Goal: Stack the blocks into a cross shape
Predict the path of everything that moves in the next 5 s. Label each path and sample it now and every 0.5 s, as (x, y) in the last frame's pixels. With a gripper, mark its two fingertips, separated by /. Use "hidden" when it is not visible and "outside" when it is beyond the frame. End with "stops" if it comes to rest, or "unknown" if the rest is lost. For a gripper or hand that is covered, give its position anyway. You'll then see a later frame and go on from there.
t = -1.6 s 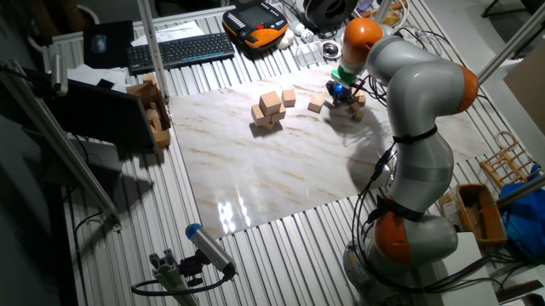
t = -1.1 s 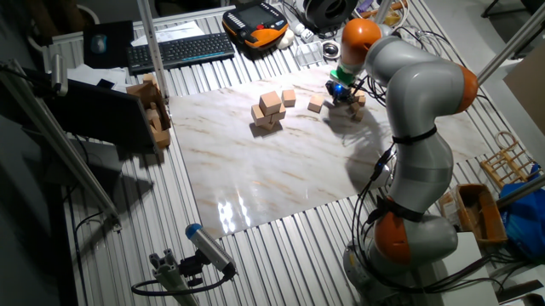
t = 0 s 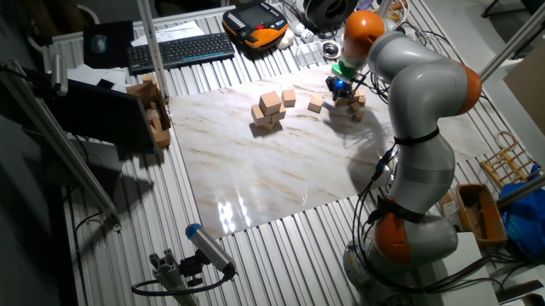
gripper: (333, 100)/(333, 100) (340, 91)/(340, 91) (343, 90)/(343, 90) (344, 91)/(344, 91) (341, 92)/(347, 92) (337, 91)/(351, 89) stops

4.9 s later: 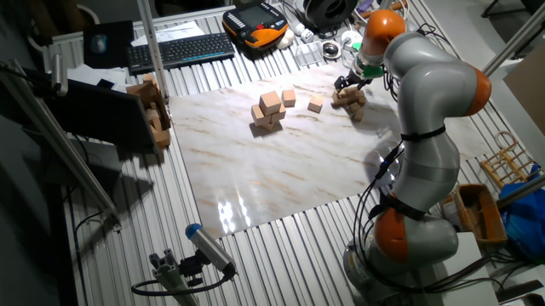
gripper: (337, 92)/(355, 89) (335, 91)/(354, 89) (335, 91)/(346, 90) (332, 94)/(336, 94) (332, 96)/(332, 96) stops

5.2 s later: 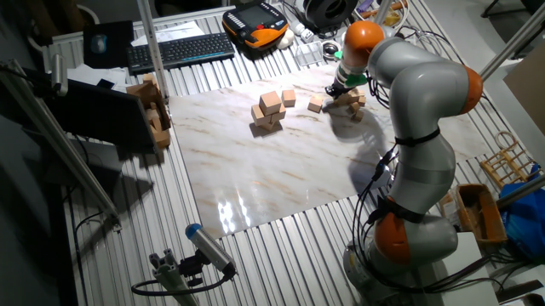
gripper: (333, 98)/(333, 98) (337, 92)/(337, 92) (350, 90)/(350, 90) (355, 93)/(355, 93) (354, 93)/(354, 93) (354, 94)/(354, 94) (359, 92)/(359, 92) stops

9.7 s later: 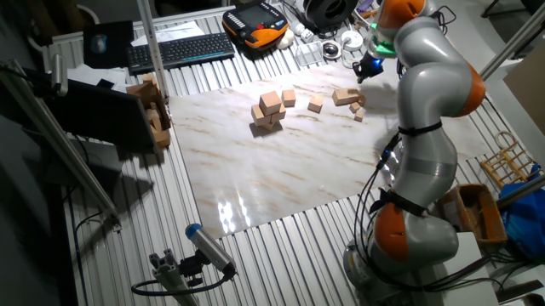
gripper: (357, 83)/(357, 83) (355, 83)/(355, 83) (350, 83)/(353, 85) (347, 80)/(356, 86) (345, 76)/(358, 86) (346, 77)/(357, 88) (348, 79)/(355, 88) (349, 80)/(354, 89) (348, 83)/(352, 93) (348, 81)/(350, 96) (348, 83)/(347, 98)

